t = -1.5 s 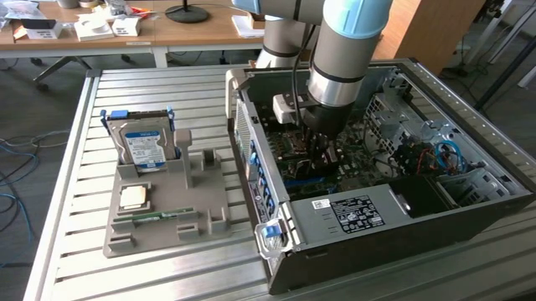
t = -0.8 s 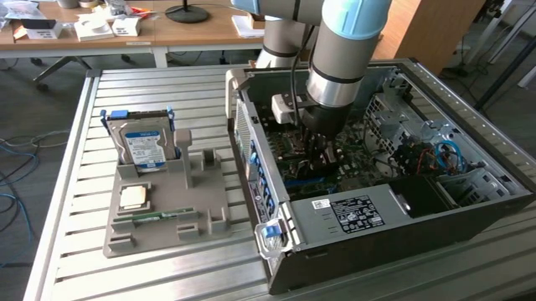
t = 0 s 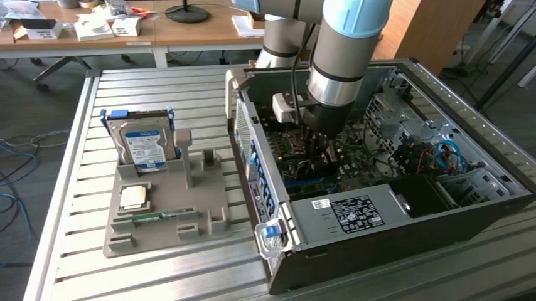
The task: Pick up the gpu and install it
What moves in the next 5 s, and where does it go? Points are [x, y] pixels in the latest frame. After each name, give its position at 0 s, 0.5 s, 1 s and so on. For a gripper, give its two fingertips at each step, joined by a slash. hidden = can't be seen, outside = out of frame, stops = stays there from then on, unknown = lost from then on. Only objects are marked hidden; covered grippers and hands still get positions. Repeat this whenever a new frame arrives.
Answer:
gripper: [304, 175]/[308, 184] [306, 170]/[310, 179] [308, 163]/[312, 172] [311, 154]/[315, 164] [313, 147]/[317, 157] [313, 147]/[317, 157] [313, 147]/[317, 157] [313, 147]/[317, 157] [314, 150]/[316, 154] stops

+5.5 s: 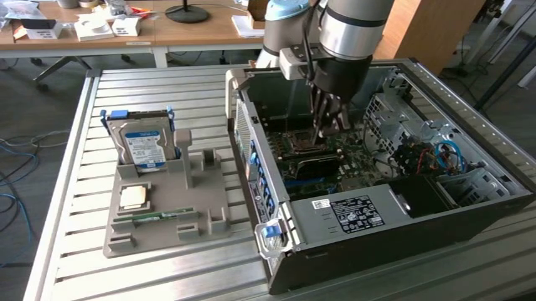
gripper: [314, 155]/[314, 155] [313, 158]/[313, 158] [312, 162]/[312, 162] [311, 165]/[311, 165] [310, 166]/[310, 166] [309, 164]/[309, 165] [307, 163]/[307, 163] [305, 163]/[305, 164] stops

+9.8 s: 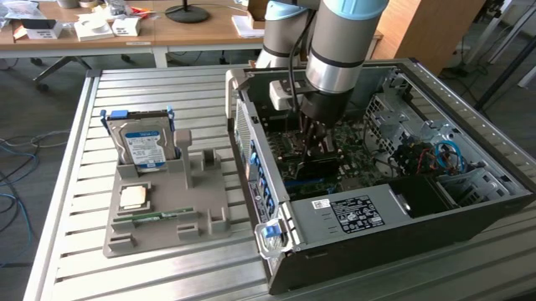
gripper: [304, 171]/[304, 171] [303, 171]/[303, 171] [303, 171]/[303, 172] [303, 172]/[303, 172] [303, 173]/[303, 173] [303, 173]/[303, 173] [303, 173]/[303, 173] [303, 172]/[303, 172] [304, 168]/[304, 169] [305, 164]/[305, 164] [307, 159]/[307, 159]

